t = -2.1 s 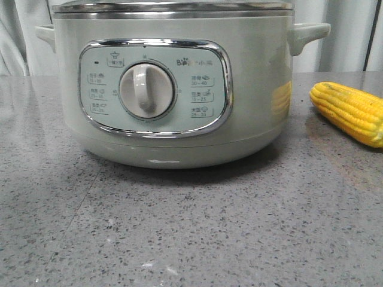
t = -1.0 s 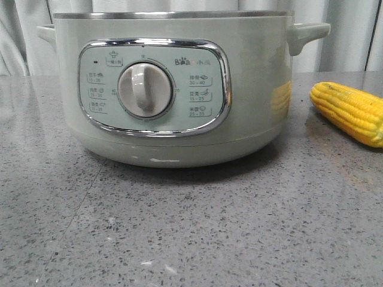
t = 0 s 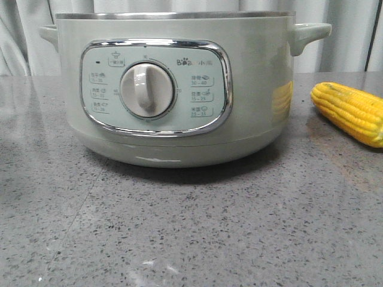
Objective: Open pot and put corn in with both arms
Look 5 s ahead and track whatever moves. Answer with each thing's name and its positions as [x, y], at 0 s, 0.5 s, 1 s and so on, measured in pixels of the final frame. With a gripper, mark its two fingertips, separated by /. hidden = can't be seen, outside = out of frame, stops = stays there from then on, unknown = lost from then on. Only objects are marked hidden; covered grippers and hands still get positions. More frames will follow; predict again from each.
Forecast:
glass pot lid: hidden hidden [13, 135] [18, 139] [24, 147] stops
yellow corn cob: [353, 113] [353, 113] [353, 113] [353, 113] [353, 113] [353, 113] [353, 113] [353, 113] [356, 111] [367, 101] hidden
right gripper: outside outside outside outside outside outside outside [353, 115]/[382, 106] [360, 118]/[382, 108] [382, 109]/[382, 100] outside

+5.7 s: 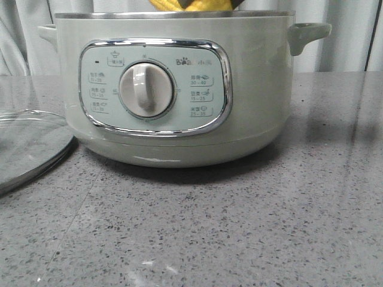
right gripper: [184, 8]/[232, 8] [182, 6]/[230, 9] [178, 2]/[221, 11] outside outside outside outside outside outside outside outside

